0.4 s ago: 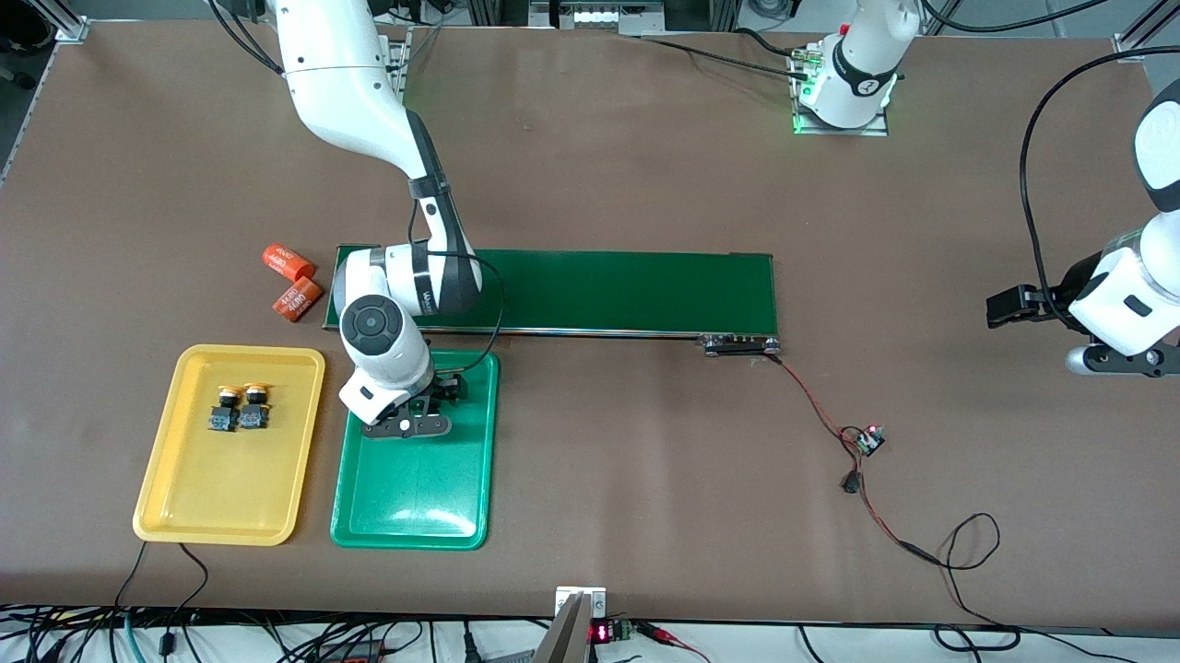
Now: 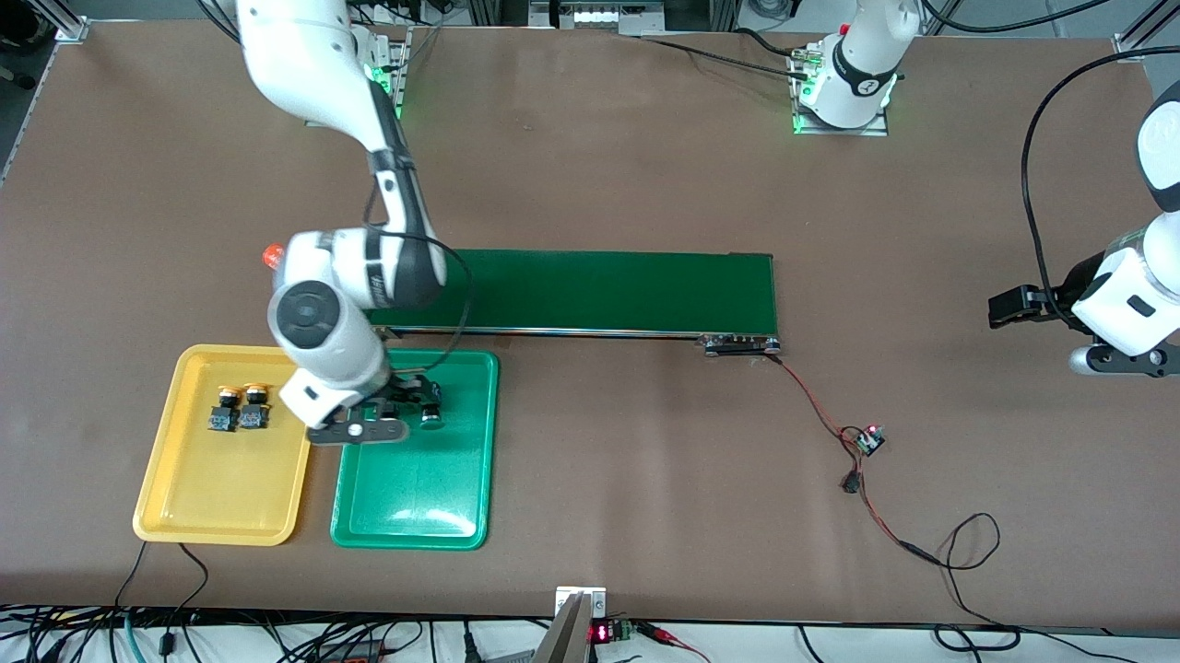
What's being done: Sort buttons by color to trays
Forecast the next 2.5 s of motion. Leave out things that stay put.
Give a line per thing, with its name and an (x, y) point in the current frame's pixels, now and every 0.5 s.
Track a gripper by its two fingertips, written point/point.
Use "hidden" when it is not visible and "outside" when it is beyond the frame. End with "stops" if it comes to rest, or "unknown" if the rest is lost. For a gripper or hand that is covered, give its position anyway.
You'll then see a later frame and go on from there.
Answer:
robot's right gripper: (357, 405)/(413, 403) (240, 354)/(304, 352) (148, 295)/(215, 288) (117, 279)/(187, 268) (91, 217)/(162, 211) (102, 225)/(172, 222)

